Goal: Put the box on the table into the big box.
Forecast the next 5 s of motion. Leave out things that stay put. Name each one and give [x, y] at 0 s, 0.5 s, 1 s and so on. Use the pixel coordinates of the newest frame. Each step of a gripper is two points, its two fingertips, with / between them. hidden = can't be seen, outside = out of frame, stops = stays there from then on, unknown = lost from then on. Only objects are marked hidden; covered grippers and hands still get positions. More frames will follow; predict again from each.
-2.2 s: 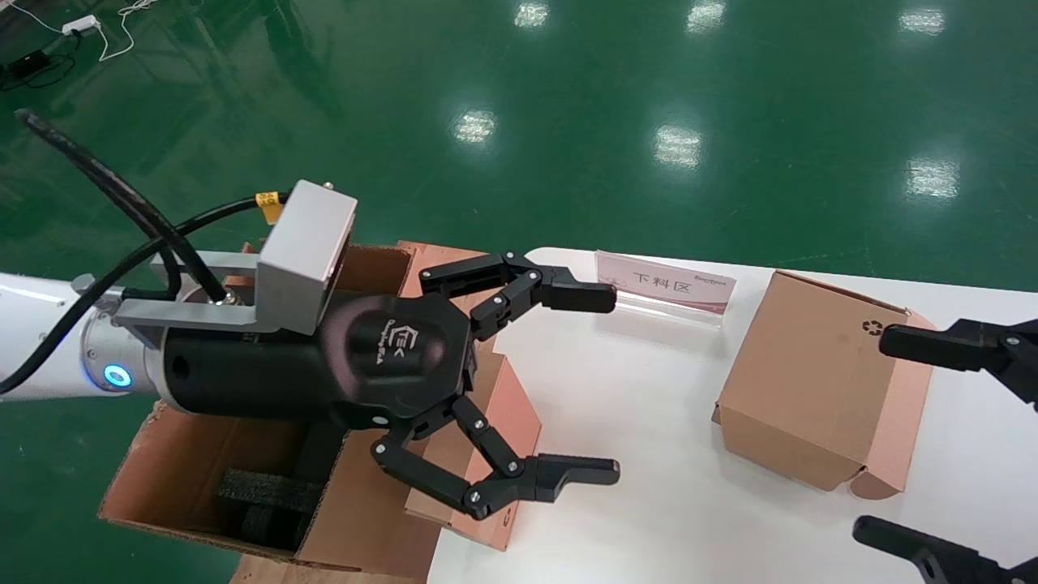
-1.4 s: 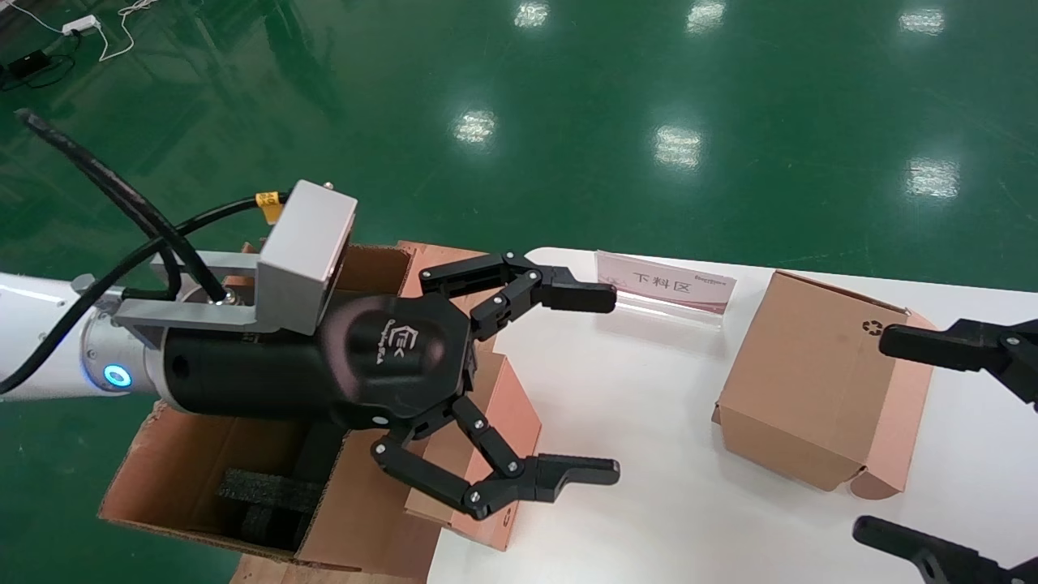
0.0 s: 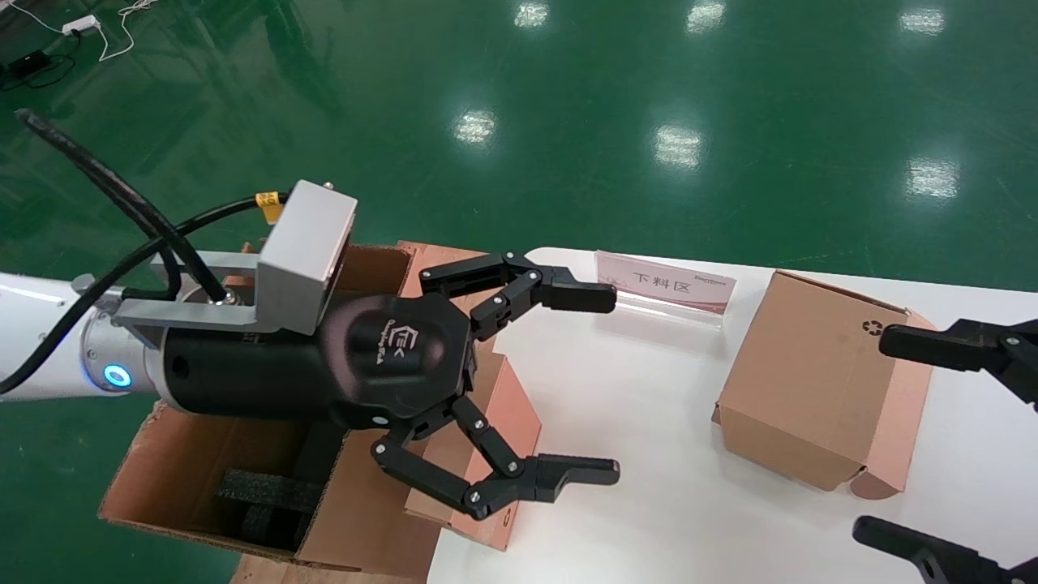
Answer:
robot's left gripper: [598, 471]/[601, 321] [597, 471]/[601, 322] [569, 424]/[564, 306] [492, 362]/[478, 278] [453, 352]/[432, 283] [461, 395]/[431, 340] [469, 424]/[431, 374] [474, 443]/[436, 391] [484, 458]/[447, 404] [481, 473]/[444, 419] [480, 477]/[443, 424]

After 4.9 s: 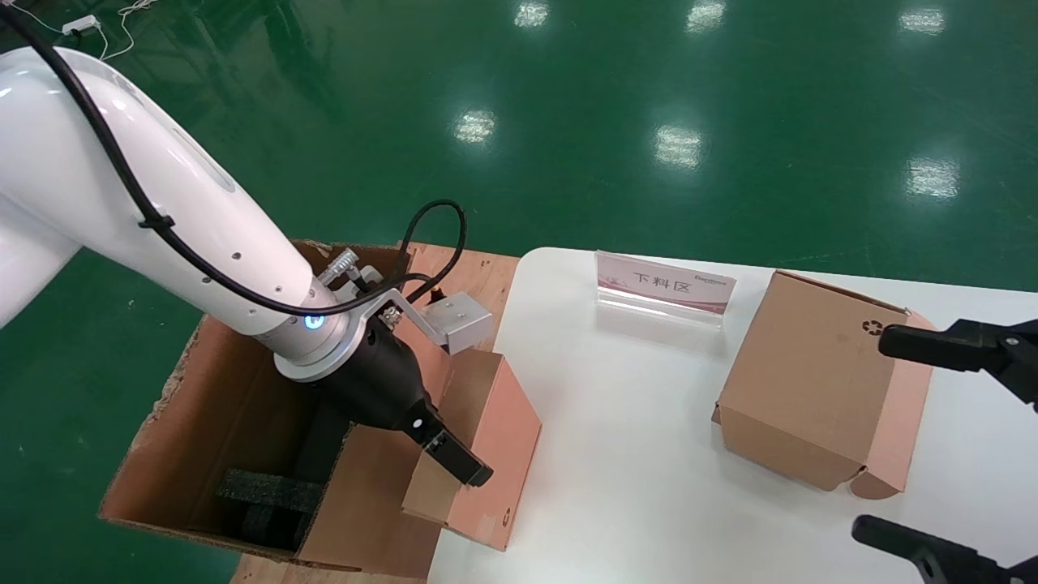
small flat cardboard box: [474, 449] [472, 454] [471, 458] [446, 318] [359, 143] [250, 145] [218, 260] [230, 341] [229, 375] [207, 405] [192, 404]
robot's left gripper: [480, 477]/[443, 423] [479, 476]/[446, 427] [474, 459]/[453, 430] [455, 313]/[437, 296] [329, 104]/[308, 92] [203, 151]/[182, 137] [190, 279]/[171, 269] [207, 350]/[190, 340] [219, 386]/[201, 377] [202, 418]/[183, 410] [191, 386]/[171, 378]
robot's right gripper: [988, 563]/[998, 376] [980, 553]/[991, 379] [957, 518]/[967, 395] [941, 474]/[946, 423] [939, 451]/[940, 443] [939, 451]/[940, 443] [940, 467]/[944, 429] [955, 513]/[964, 398] [978, 550]/[989, 380] [988, 562]/[997, 376] [988, 563]/[998, 376]

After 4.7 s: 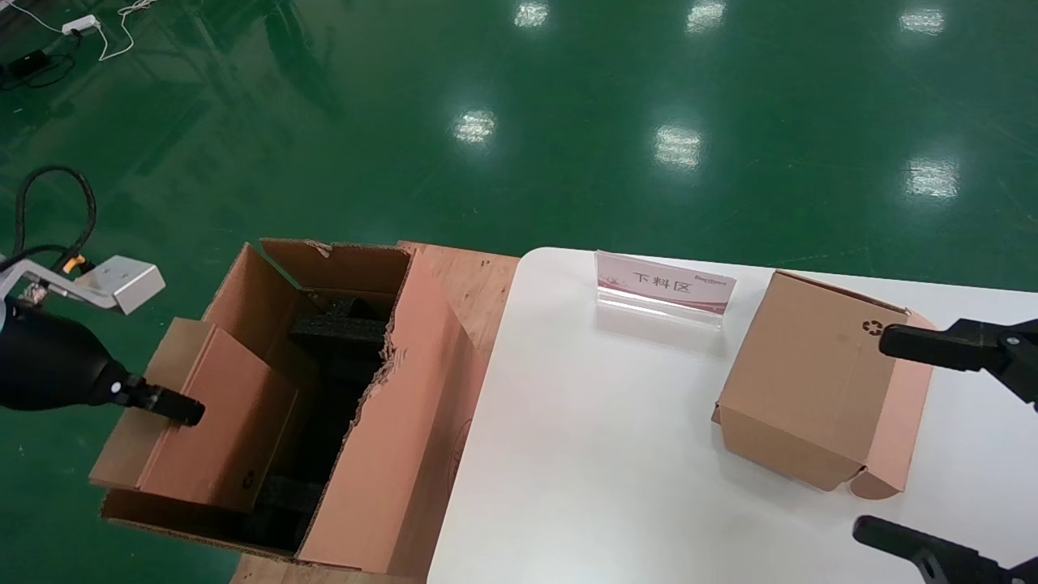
small flat cardboard box: [198, 417] [188, 396] [178, 382] [171, 385] [176, 384] [190, 383] [199, 373] [204, 377] [211, 382] [216, 383] [221, 384]
big open cardboard box: [295, 406] [295, 406] [293, 406] [276, 404] [270, 403] [277, 404] [291, 405] stops
robot's left gripper: [196, 411]/[176, 403] [188, 376]/[168, 369] [177, 381]/[157, 374] [174, 390]/[154, 382] [192, 389]/[174, 381] [200, 375]/[181, 368] [199, 360]/[180, 352] [197, 365]/[180, 358] [202, 371]/[185, 365] [210, 374]/[194, 368] [212, 374]/[196, 368]

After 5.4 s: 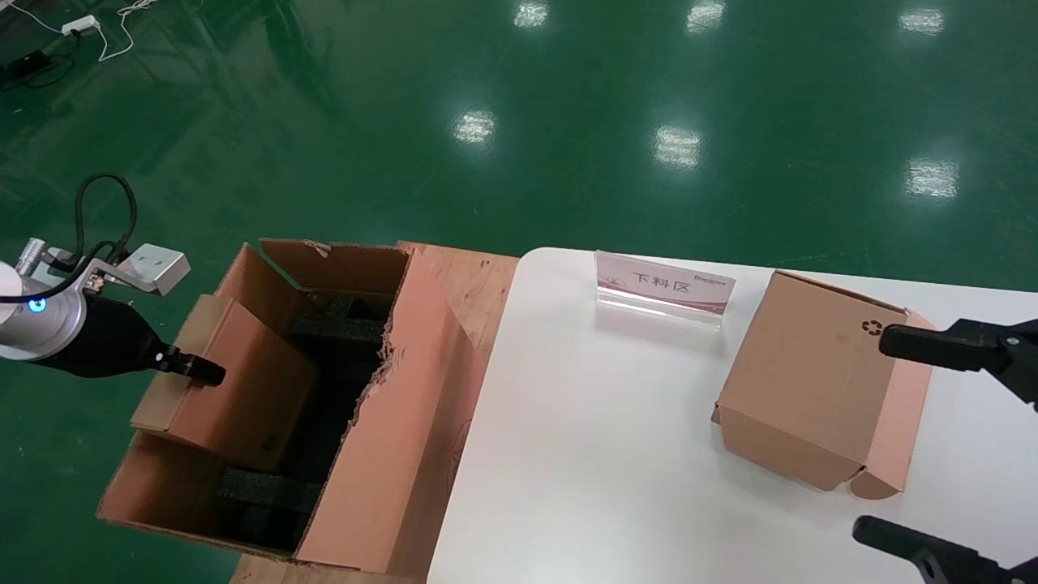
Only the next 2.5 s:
small flat cardboard box: [225, 384] [279, 417] [297, 428] stops
robot's left gripper: [214, 374]/[194, 367] [224, 373]/[189, 360] [280, 345]/[238, 318] [361, 350]/[332, 298] [386, 359]/[362, 300] [417, 368]/[397, 304]

